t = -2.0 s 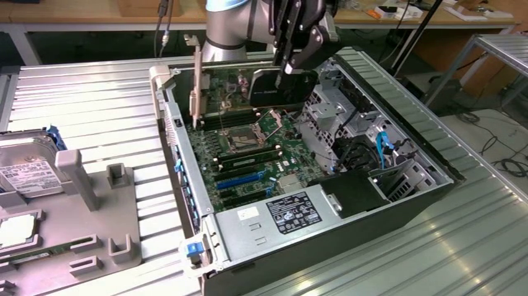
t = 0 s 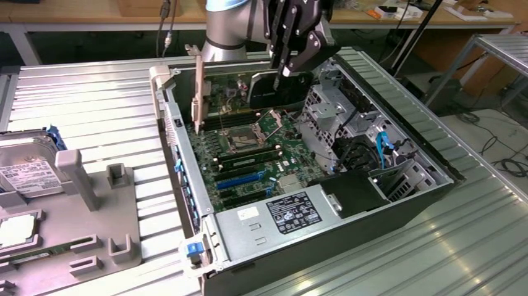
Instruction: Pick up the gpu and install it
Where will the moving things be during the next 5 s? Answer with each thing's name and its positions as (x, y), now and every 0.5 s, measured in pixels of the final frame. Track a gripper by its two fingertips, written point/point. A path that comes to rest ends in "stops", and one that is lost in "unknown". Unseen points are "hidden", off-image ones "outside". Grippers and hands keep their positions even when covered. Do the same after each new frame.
gripper: (273, 77)/(279, 85) (273, 78)/(278, 86) (273, 78)/(278, 86) (272, 79)/(278, 86) (272, 79)/(277, 87) (272, 80)/(277, 87) (272, 80)/(277, 88) (271, 84)/(276, 91) (269, 84)/(274, 91) (267, 84)/(272, 91) (264, 83)/(269, 90)

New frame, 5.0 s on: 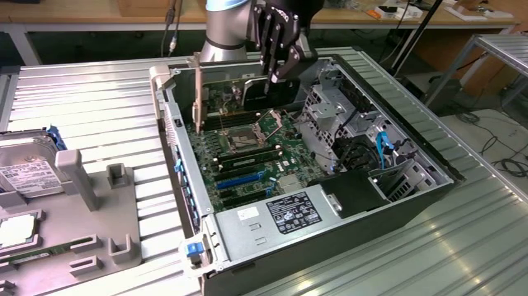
graphics card with black cooler: (244, 95) (243, 95) (242, 95) (239, 93) (238, 94) (237, 97) (237, 103) (237, 108) (238, 114) (239, 120) (240, 127)
gripper: (264, 83)/(269, 90) (263, 83)/(267, 90) (261, 82)/(266, 89) (259, 80)/(263, 87) (257, 80)/(261, 86) (256, 83)/(260, 90) (256, 90)/(260, 96) (255, 94)/(259, 101) (254, 99)/(258, 106) (254, 105)/(258, 111) (256, 114)/(260, 121)

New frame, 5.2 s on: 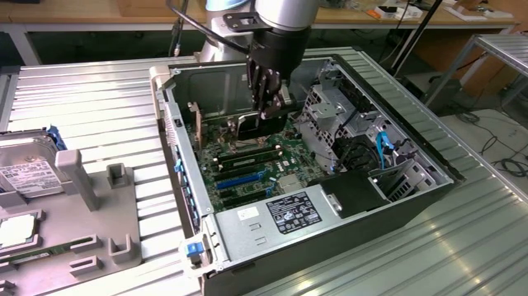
graphics card with black cooler: (241, 129) (242, 134) (243, 138) (244, 143) (244, 146) (244, 150) (243, 156) (243, 159) stops
gripper: (256, 116)/(260, 123) (257, 121)/(261, 128) (259, 126)/(263, 133) (261, 131)/(264, 138) (260, 134)/(264, 141) (259, 138)/(263, 145) (258, 144)/(261, 151) (257, 149)/(260, 156) (255, 151)/(258, 158) stops

